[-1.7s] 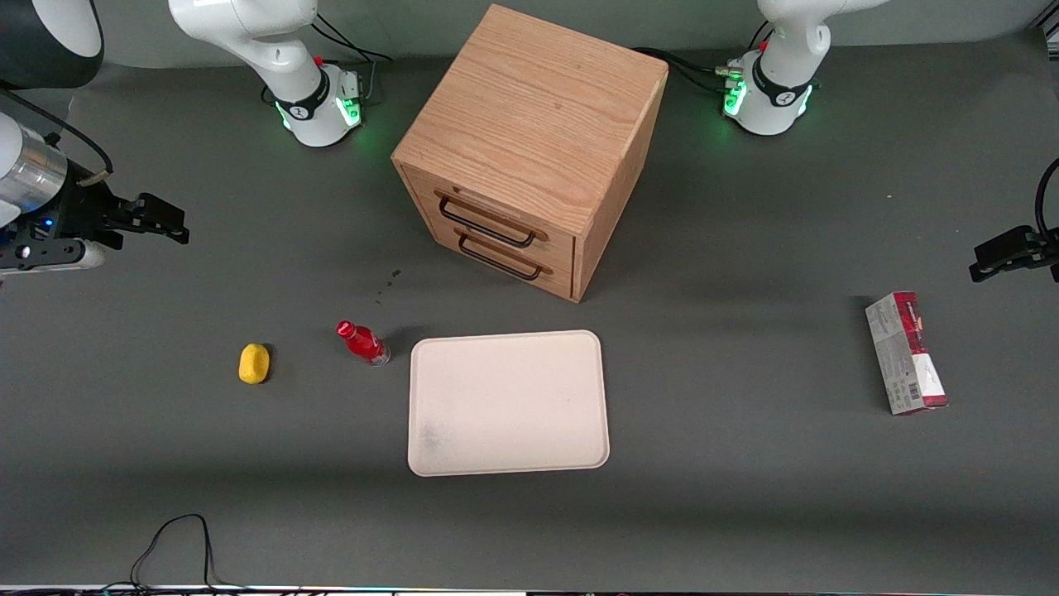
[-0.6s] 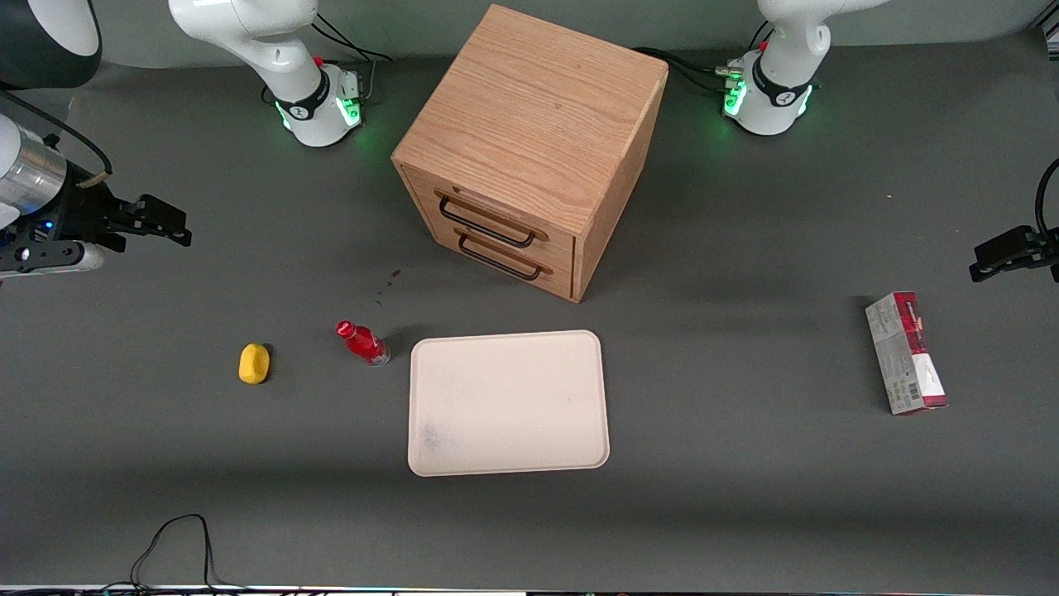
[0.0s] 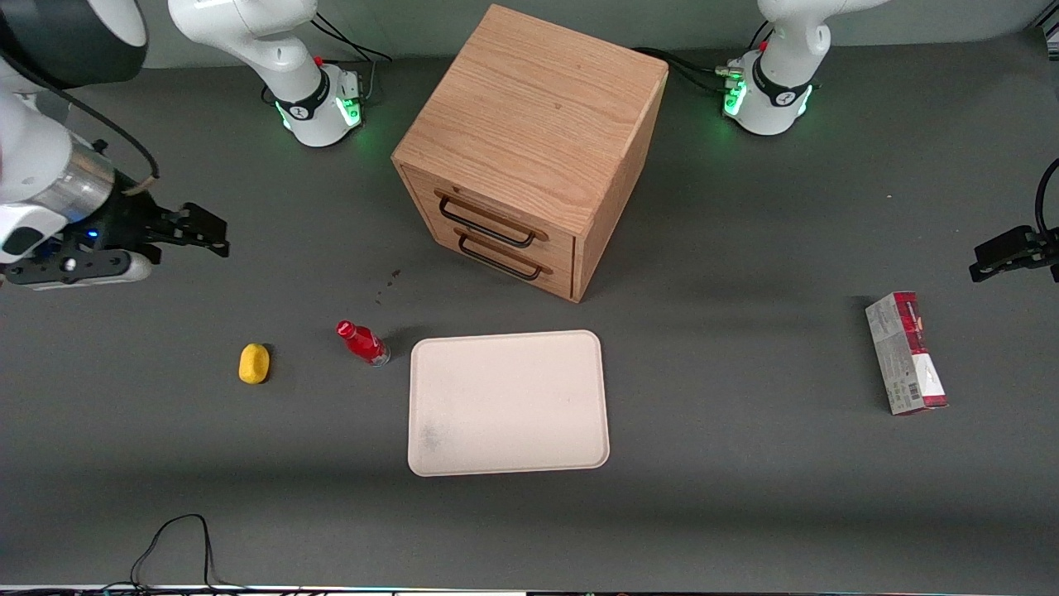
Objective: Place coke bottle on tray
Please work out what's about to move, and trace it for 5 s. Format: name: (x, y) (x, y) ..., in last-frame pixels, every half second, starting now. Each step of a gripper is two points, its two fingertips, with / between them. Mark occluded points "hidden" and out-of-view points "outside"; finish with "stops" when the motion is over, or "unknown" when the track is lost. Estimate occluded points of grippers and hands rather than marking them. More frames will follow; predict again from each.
red coke bottle: (362, 343) (362, 343) (362, 343) (362, 343) (362, 343) (362, 343) (364, 343) (362, 344) (339, 341) (305, 340) (313, 364)
gripper: (162, 258)/(224, 251) (244, 262)/(306, 259) (258, 272)/(317, 271) (301, 328)/(353, 328) (318, 345)/(367, 346) (320, 336)/(367, 337) (333, 334)/(361, 335) (340, 335)/(355, 335) (309, 334)/(325, 335) (263, 330)/(282, 332) (271, 350)/(290, 352)

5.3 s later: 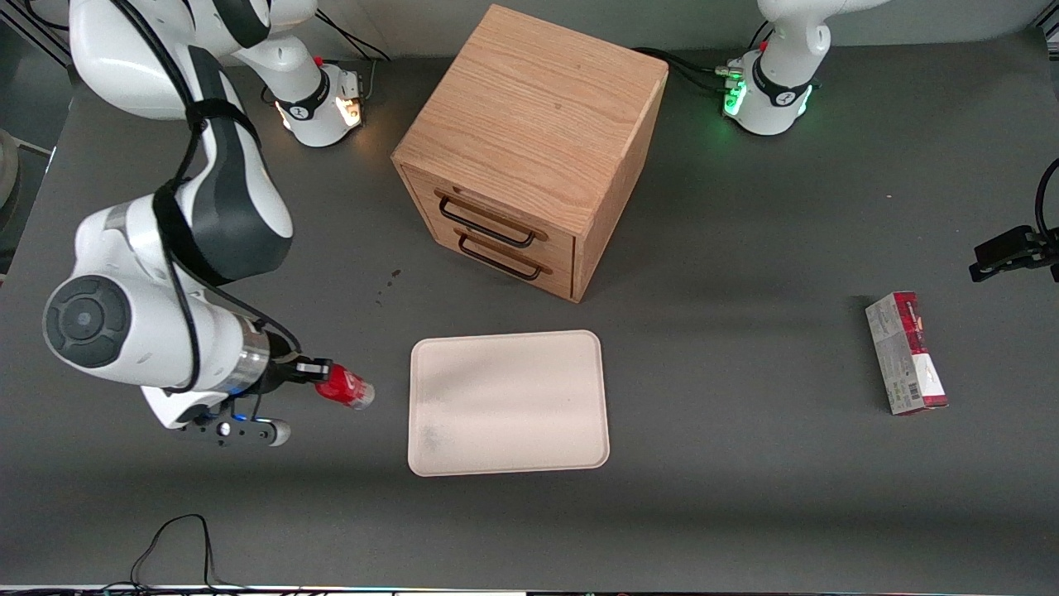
red coke bottle: (342, 386) (394, 422) (430, 432) (427, 435) stops
gripper: (309, 376)/(328, 377) (366, 412)/(383, 414) (404, 421)/(420, 422) (402, 423)/(419, 423) (400, 424)/(417, 424) (382, 425)/(428, 426) (364, 422)/(417, 424) (297, 367)/(355, 369) (225, 288)/(285, 287) (188, 245)/(246, 243) (176, 242)/(236, 236)

